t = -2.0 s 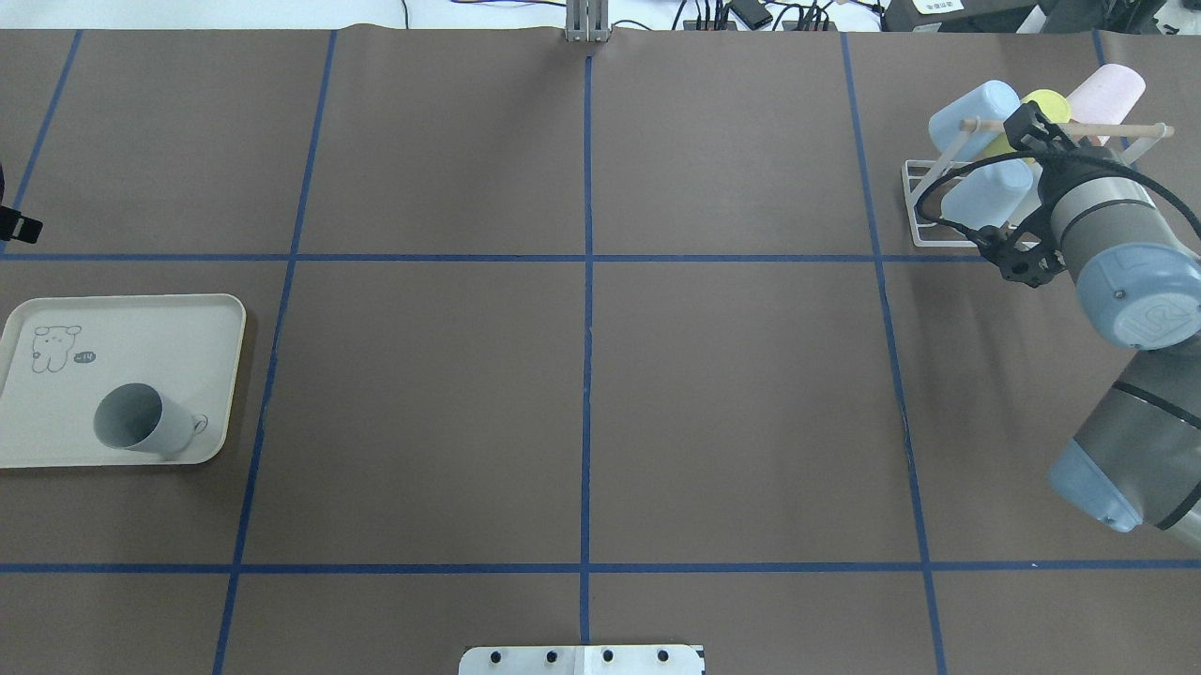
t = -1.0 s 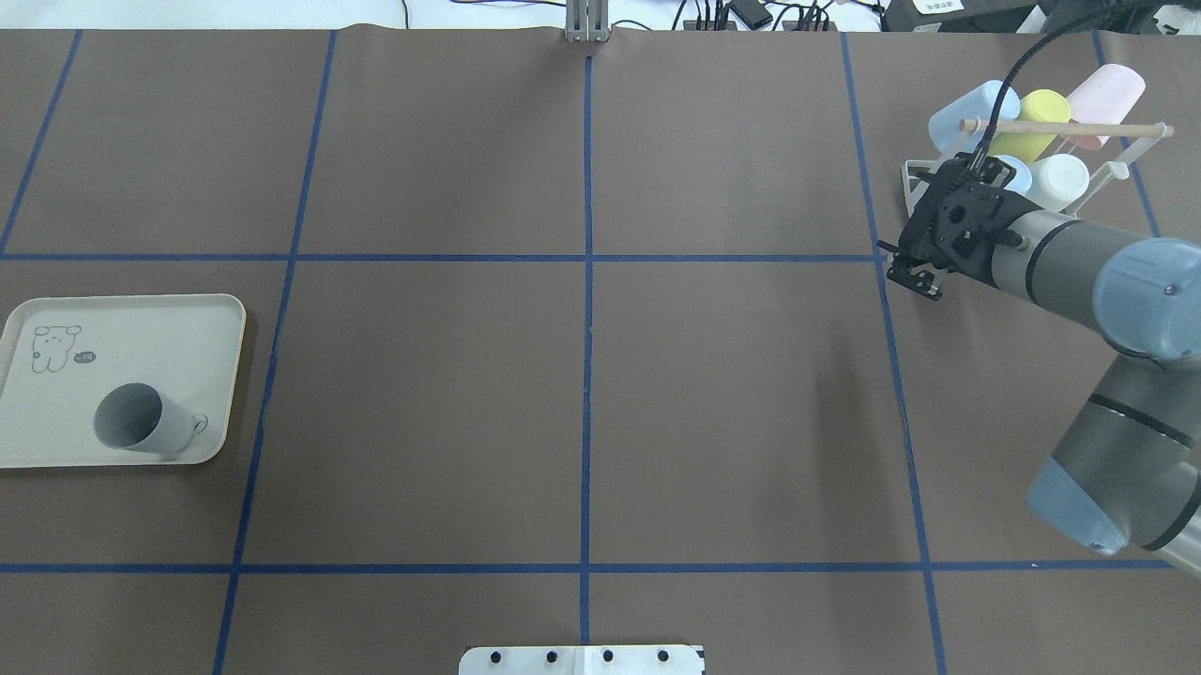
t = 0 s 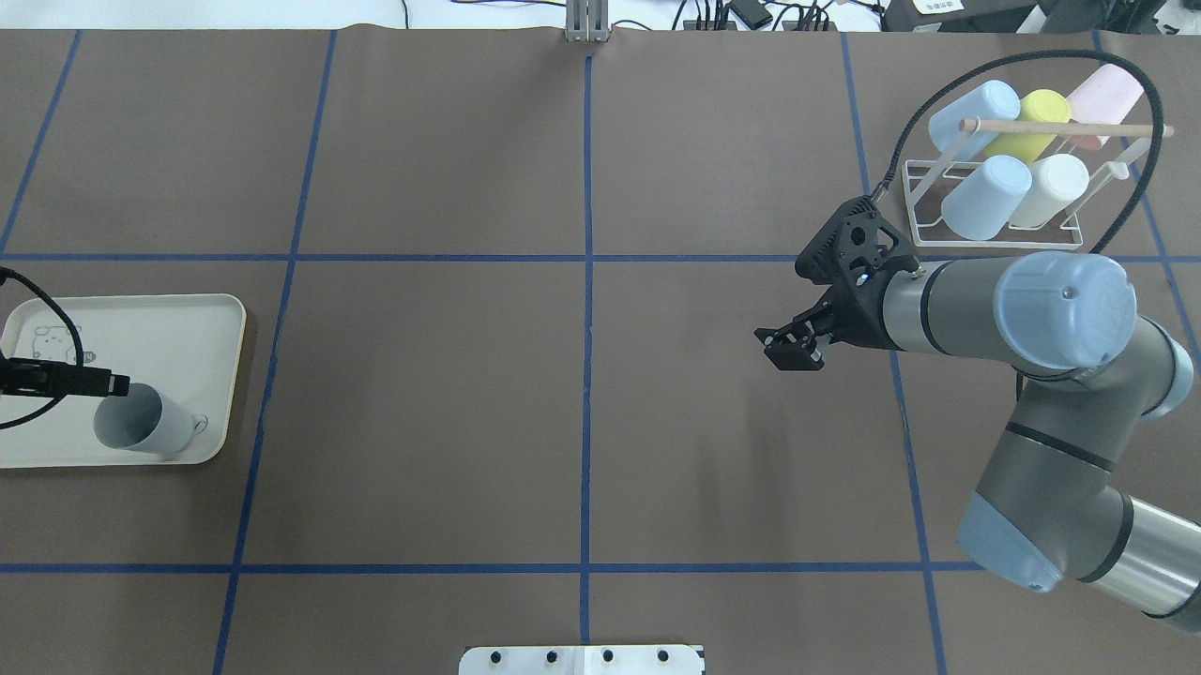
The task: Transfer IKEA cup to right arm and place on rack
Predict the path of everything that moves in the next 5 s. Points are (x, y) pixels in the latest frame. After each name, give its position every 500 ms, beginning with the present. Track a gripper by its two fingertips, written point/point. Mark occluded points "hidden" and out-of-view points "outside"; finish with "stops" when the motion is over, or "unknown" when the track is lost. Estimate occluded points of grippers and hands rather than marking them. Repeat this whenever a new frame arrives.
grey cup: (146, 418) (146, 418) (146, 418) (145, 416) (143, 400) (138, 355) (260, 287) (413, 288) (505, 314) (537, 332) (549, 341)
robot's left gripper: (60, 378)/(126, 383) (68, 389)/(138, 393) (99, 404)/(129, 406) (107, 410)/(118, 411) (97, 400)/(99, 400) (91, 349)/(93, 349) (219, 287)/(220, 286) (379, 285)/(380, 285) (469, 315)/(471, 314) (500, 338)/(501, 338) (513, 343)/(514, 342)
robot's right gripper: (761, 334)/(806, 278) (750, 334)/(797, 279) (747, 338)/(795, 283) (746, 341)/(793, 286) (738, 350)/(784, 294) (691, 358)/(731, 297) (653, 381)/(685, 319) (630, 401)/(656, 335) (590, 398)/(616, 328) (574, 398)/(600, 326) (568, 409)/(594, 335)

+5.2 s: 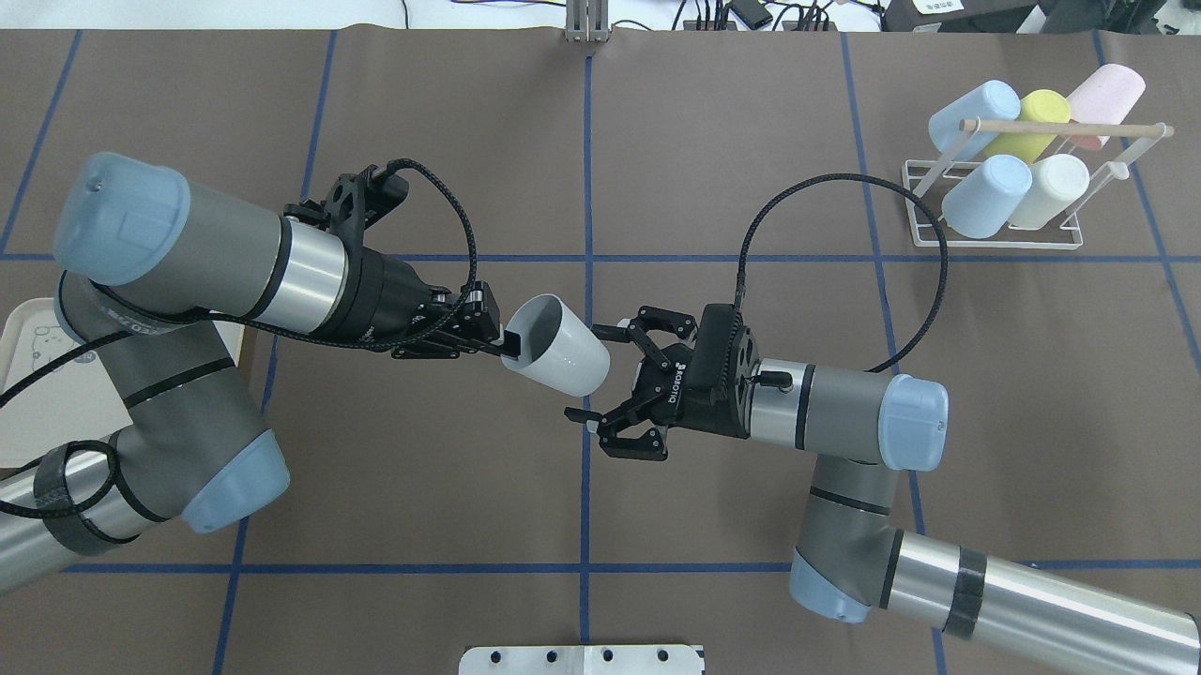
grey cup: (555, 345) (560, 350) (563, 354) (566, 356) (567, 356) (567, 356) (591, 347) (675, 301) (759, 254) (876, 195) (1031, 152)
robot's left gripper: (515, 346)/(516, 345) (517, 351)/(518, 350) (524, 355)/(525, 354) (527, 357)/(528, 356) (526, 357)/(528, 357) (517, 357)/(537, 349) (444, 329)/(504, 302) (344, 292)/(420, 281) (170, 245)/(253, 260) (43, 198)/(129, 227) (46, 208)/(128, 236)
robot's right gripper: (567, 410)/(592, 335) (566, 409)/(590, 335) (565, 410)/(588, 337) (564, 409)/(586, 341) (562, 401)/(580, 347) (563, 401)/(580, 347) (588, 390)/(606, 338) (654, 344)/(670, 296) (752, 298)/(765, 248) (895, 224)/(898, 163) (1105, 130)/(1082, 73)

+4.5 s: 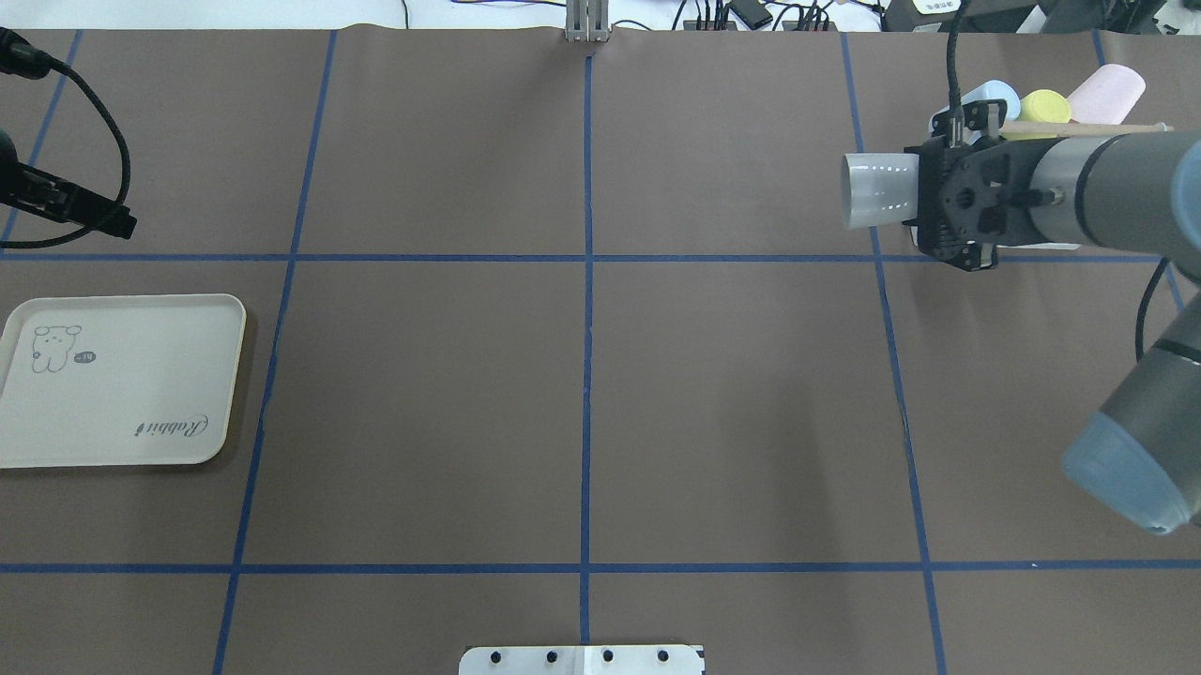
grey cup: (888, 189) (1043, 149) (1161, 125) (1173, 137) (1155, 144) (1149, 154) (1149, 161) (1147, 166) (1142, 168) (1138, 171) (1132, 177)
robot's right gripper: (911, 216)/(912, 154) (1120, 125)/(1093, 69) outside/(1192, 72) outside/(1196, 77) outside/(1178, 91) outside/(1166, 104) outside/(1160, 113) outside/(1155, 122) (1199, 152)/(1148, 126) (1190, 155)/(1139, 131) (1179, 164)/(1128, 141)

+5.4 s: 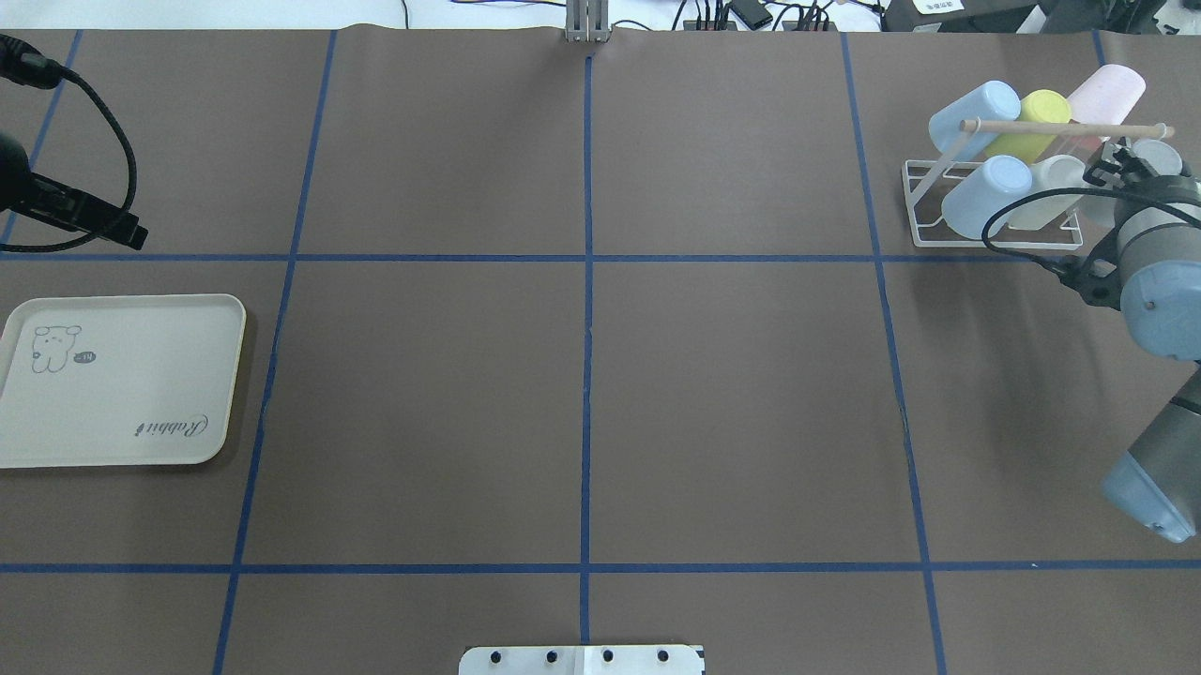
grey cup: (1126, 182) (1104, 192) stops
robot's left gripper: (58, 212)/(138, 239) (58, 212)/(138, 239) (58, 211)/(139, 238) (60, 209)/(140, 236) (57, 206)/(137, 233) outside/(64, 193) outside outside outside outside outside
robot's right gripper: (1173, 168)/(1120, 146) (1176, 171)/(1116, 146) (1173, 157)/(1100, 124) outside/(1171, 70) outside outside outside outside outside outside outside

